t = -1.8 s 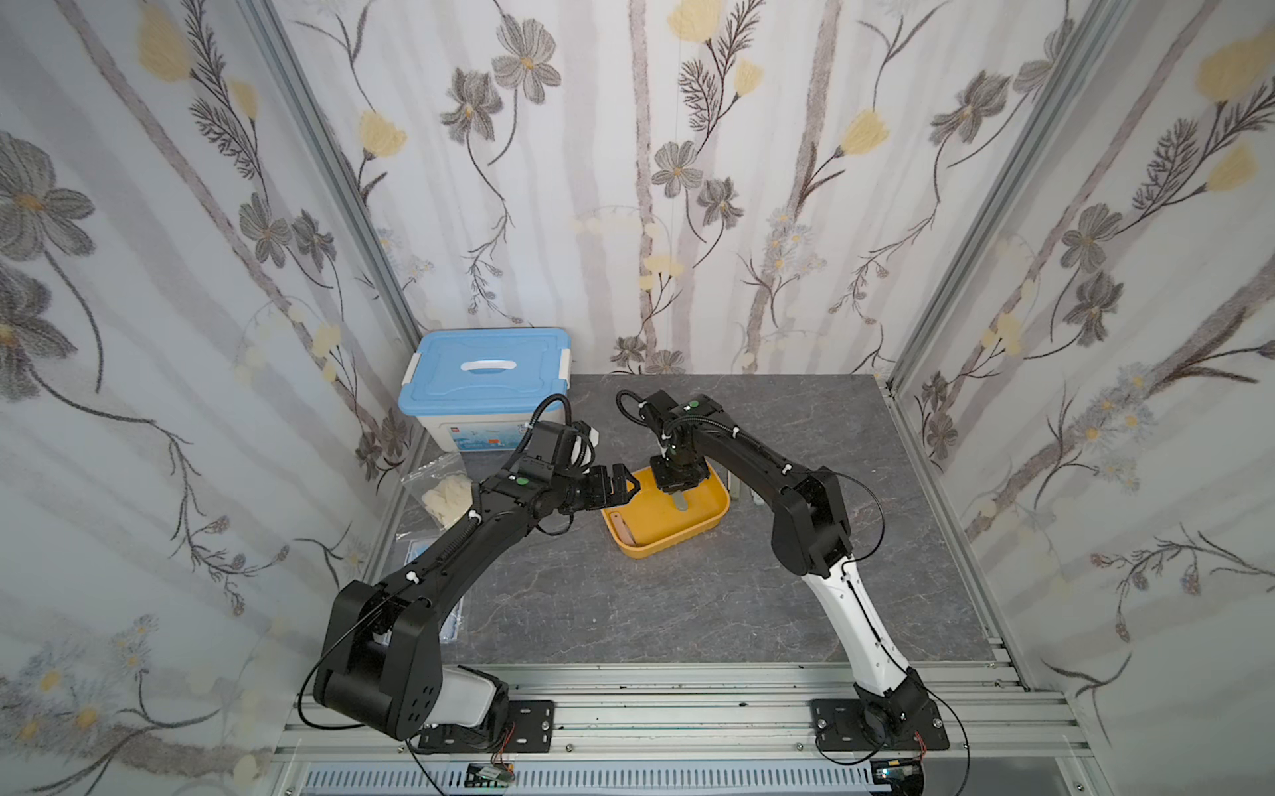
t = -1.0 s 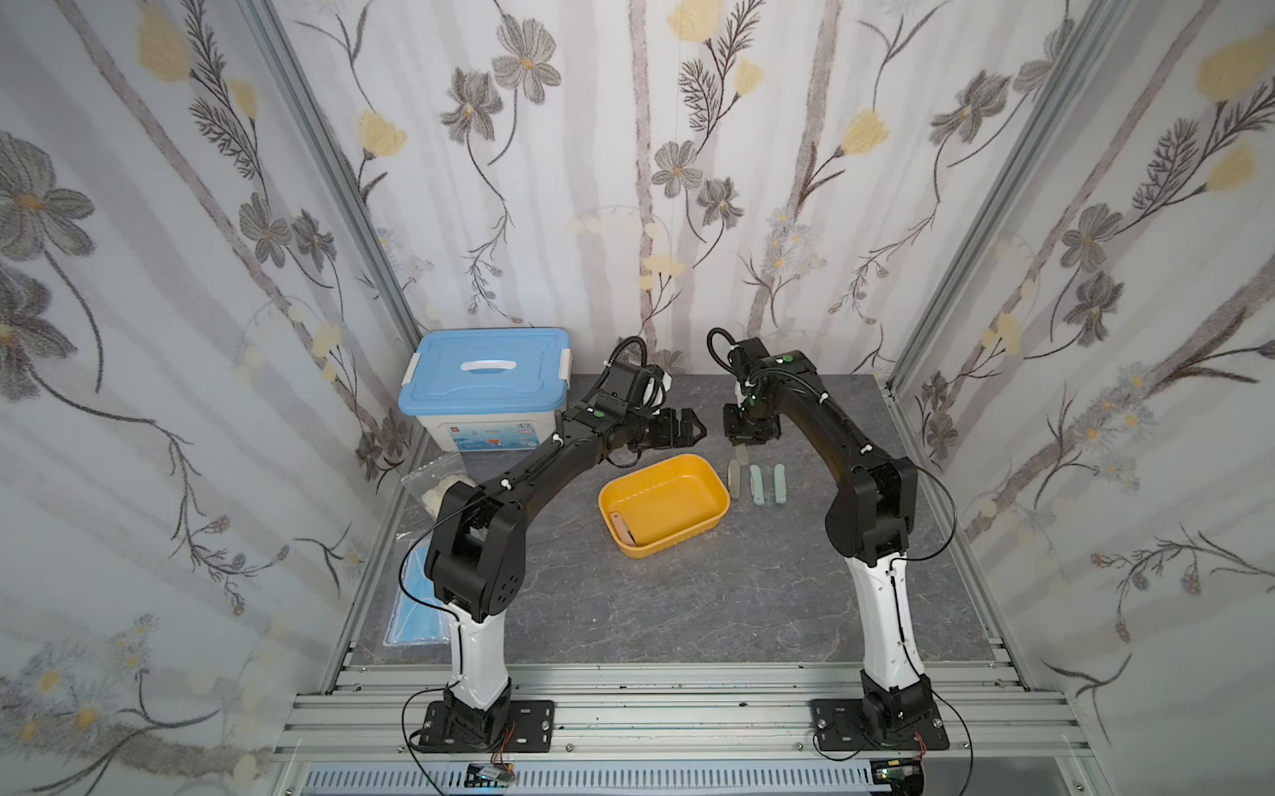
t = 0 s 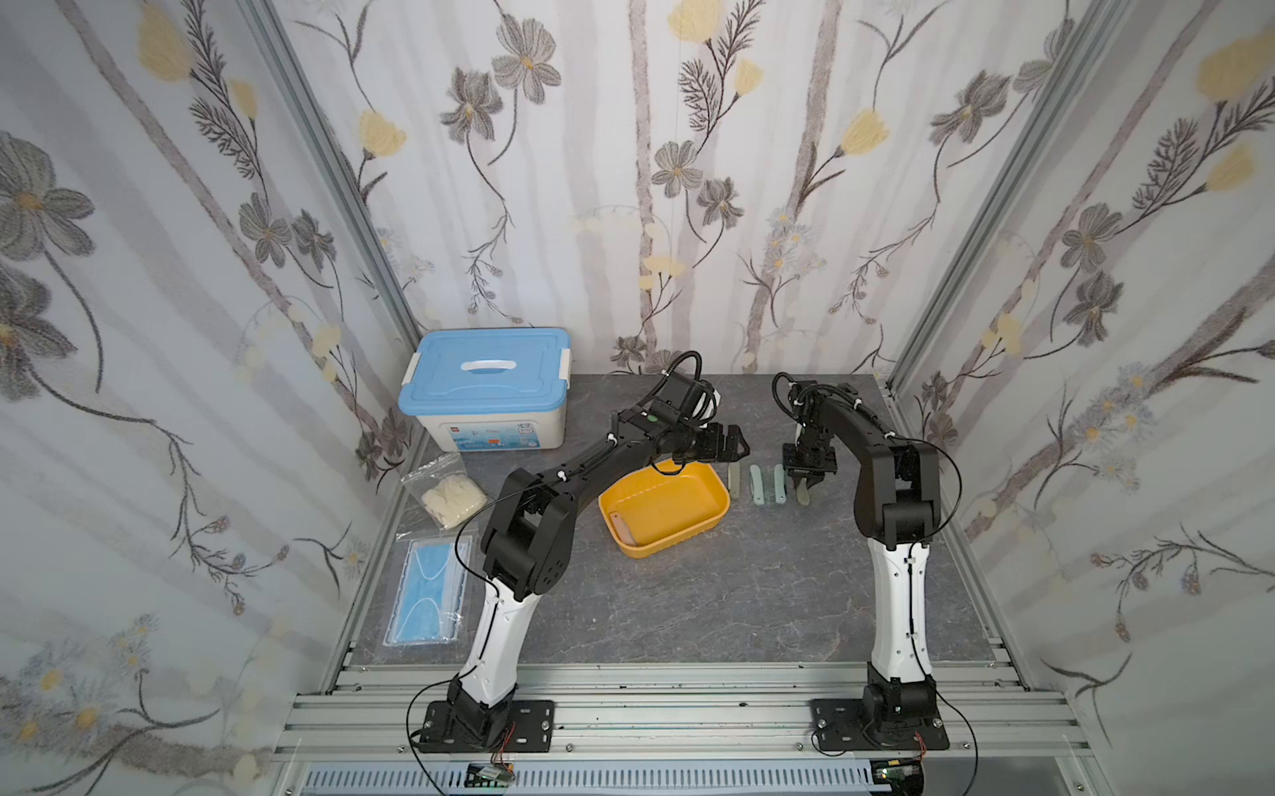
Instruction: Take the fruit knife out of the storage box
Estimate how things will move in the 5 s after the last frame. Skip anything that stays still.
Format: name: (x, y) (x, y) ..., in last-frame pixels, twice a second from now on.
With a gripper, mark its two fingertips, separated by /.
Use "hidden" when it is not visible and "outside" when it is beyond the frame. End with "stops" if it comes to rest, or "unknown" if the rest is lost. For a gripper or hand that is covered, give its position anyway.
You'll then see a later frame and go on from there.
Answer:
pink fruit knife: (622, 527) (622, 527) (622, 527) (622, 527) (622, 527) (610, 503) stops
left gripper: (745, 458)/(751, 446) (725, 447)/(731, 435) (673, 477)/(677, 462) (630, 519)/(632, 501) (629, 501)/(630, 485) (630, 472)/(631, 458) (639, 460)/(639, 446) (657, 482)/(657, 468) (664, 495)/(664, 481) stops
right gripper: (797, 480)/(809, 480) (789, 485)/(814, 487) (741, 474)/(751, 465) (696, 477)/(706, 469) (688, 479)/(698, 472) (678, 478)/(690, 472) (685, 474)/(697, 468) (697, 480)/(709, 474) (701, 478)/(713, 472) stops

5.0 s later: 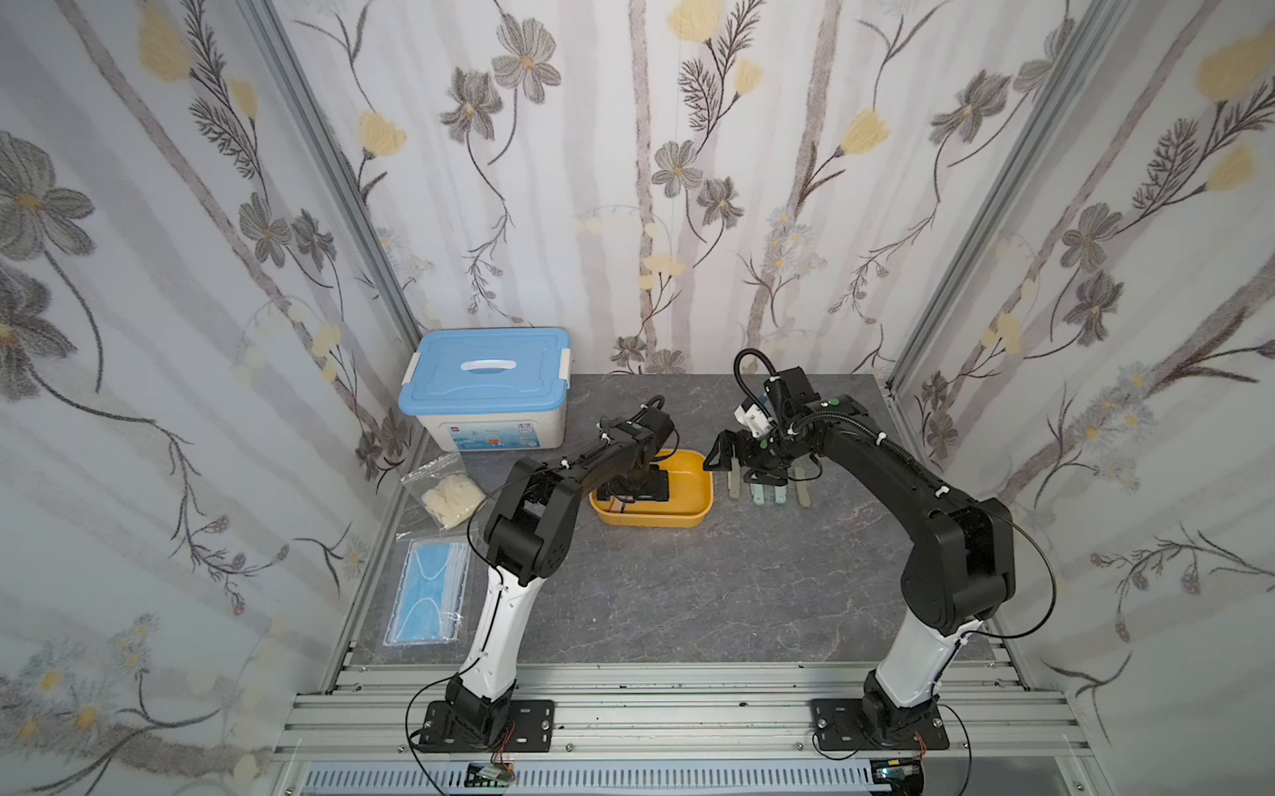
pink fruit knife: (618, 497) (619, 497) (623, 497) (624, 497) (624, 497) (622, 497) (634, 492) (656, 474) (674, 466) (626, 486) (573, 518)
left gripper: (667, 499)/(667, 486) (625, 496)/(647, 495) (615, 496)/(640, 496) (617, 496)/(638, 496) (618, 494)/(634, 494) (618, 492)/(630, 492) (630, 483)/(641, 483) (652, 464)/(664, 464) (669, 457)/(680, 457) (620, 475)/(632, 475) (567, 506)/(579, 506)
right gripper: (703, 470)/(715, 466) (705, 477)/(717, 474) (705, 481)/(717, 477) (707, 485)/(719, 481) (707, 486)/(719, 482) (702, 473)/(714, 469) (703, 471)/(715, 467) (719, 465)/(731, 461) (730, 470)/(741, 468) (709, 491)/(721, 487) (672, 501)/(686, 501)

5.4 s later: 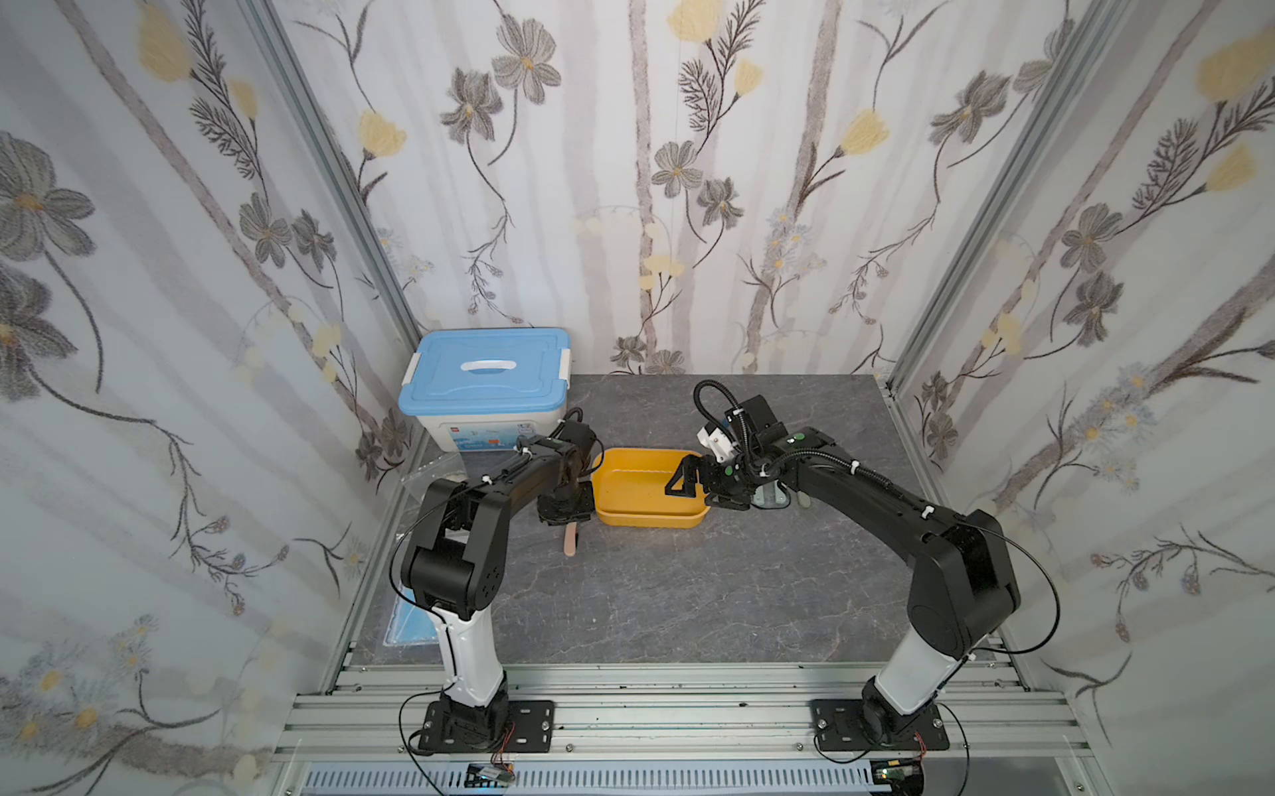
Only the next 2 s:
left gripper: (566, 523)/(578, 523) (592, 499)/(596, 486) (552, 534)/(555, 519) (532, 541)/(532, 525) (540, 525)/(540, 509)
right gripper: (665, 494)/(679, 492) (679, 476)/(693, 476) (772, 512)/(773, 501) (799, 541)/(797, 527) (795, 527)/(793, 513)

